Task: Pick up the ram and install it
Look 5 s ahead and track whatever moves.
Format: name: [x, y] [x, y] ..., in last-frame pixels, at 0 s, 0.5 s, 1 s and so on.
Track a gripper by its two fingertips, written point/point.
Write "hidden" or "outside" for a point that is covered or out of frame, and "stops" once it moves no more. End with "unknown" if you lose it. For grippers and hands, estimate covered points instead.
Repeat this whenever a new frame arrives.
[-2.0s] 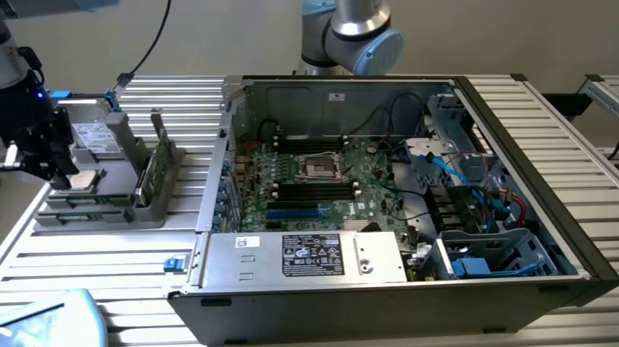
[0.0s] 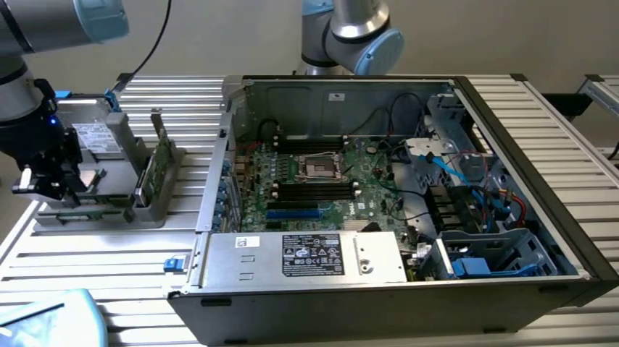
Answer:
gripper: [77, 191]/[71, 204] [78, 194]/[71, 207] [78, 196]/[72, 209] [80, 197]/[74, 210] [83, 200]/[77, 213] [85, 202]/[79, 216] [86, 204]/[81, 217] [88, 206]/[82, 219] stops

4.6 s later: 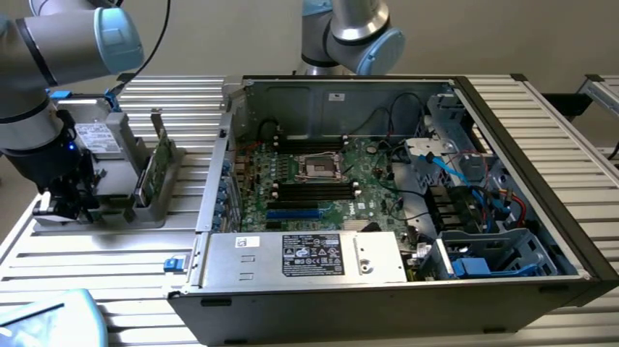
green RAM stick: [83, 217] [83, 217] [83, 217] [83, 217] [83, 217] [83, 216] [82, 216] [80, 213] [79, 211] [77, 210] [75, 208]
gripper: [90, 208]/[84, 221] [89, 210]/[85, 218] [87, 213]/[87, 215] [87, 213]/[87, 215] [87, 213]/[87, 215] [87, 213]/[86, 215] [86, 212]/[86, 214] [85, 211]/[84, 213] [84, 209]/[83, 211] [82, 207]/[81, 209] [80, 205]/[79, 207]

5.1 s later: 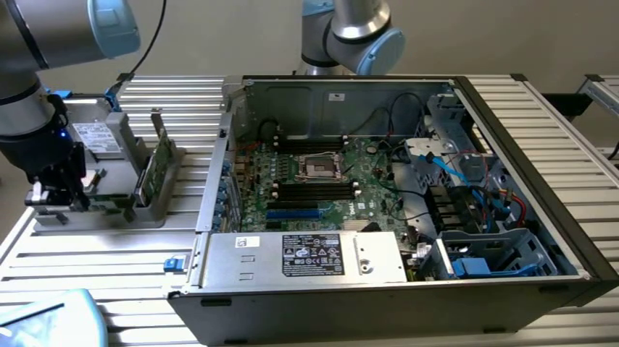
green RAM stick: [74, 207] [72, 204] [68, 200] [64, 195] [64, 190] [64, 186] [64, 181] [64, 176] [67, 172] [70, 167] [73, 162]
gripper: [80, 205]/[79, 207] [77, 202]/[76, 204] [73, 198]/[72, 200] [70, 193]/[69, 195] [69, 189]/[68, 191] [70, 184]/[69, 186] [71, 180]/[70, 182] [72, 175]/[71, 177] [74, 170]/[73, 172] [78, 165]/[77, 167] [83, 161]/[82, 162]

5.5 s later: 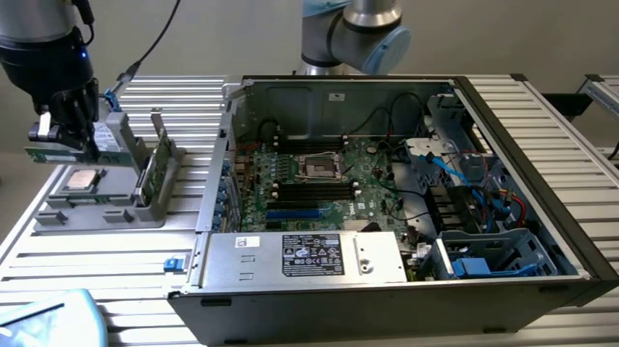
green RAM stick: [79, 157] [89, 152] [99, 147] [110, 143] [120, 136] [131, 130] [141, 123] [151, 119] [161, 115] [171, 115] [180, 114]
gripper: [89, 156]/[88, 158] [98, 151]/[97, 153] [109, 147]/[108, 149] [119, 142]/[119, 144] [131, 136]/[130, 138] [143, 128]/[143, 130] [153, 122]/[153, 124] [163, 117]/[163, 119] [173, 113]/[173, 115] [183, 111]/[183, 113] [192, 111]/[192, 113]

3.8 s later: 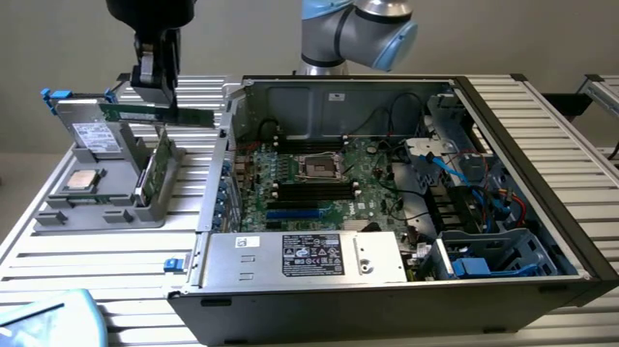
green RAM stick: [157, 116] [167, 115] [177, 114] [186, 113] [196, 113] [209, 113] [221, 112] [234, 112] [247, 112] [262, 112] [277, 111]
gripper: [169, 114]/[169, 116] [179, 112]/[179, 113] [189, 111]/[188, 113] [198, 111]/[198, 113] [208, 111]/[208, 113] [220, 111]/[220, 113] [232, 111]/[232, 113] [244, 111]/[245, 112] [257, 110]/[258, 112] [272, 110]/[272, 112] [287, 110]/[287, 112]

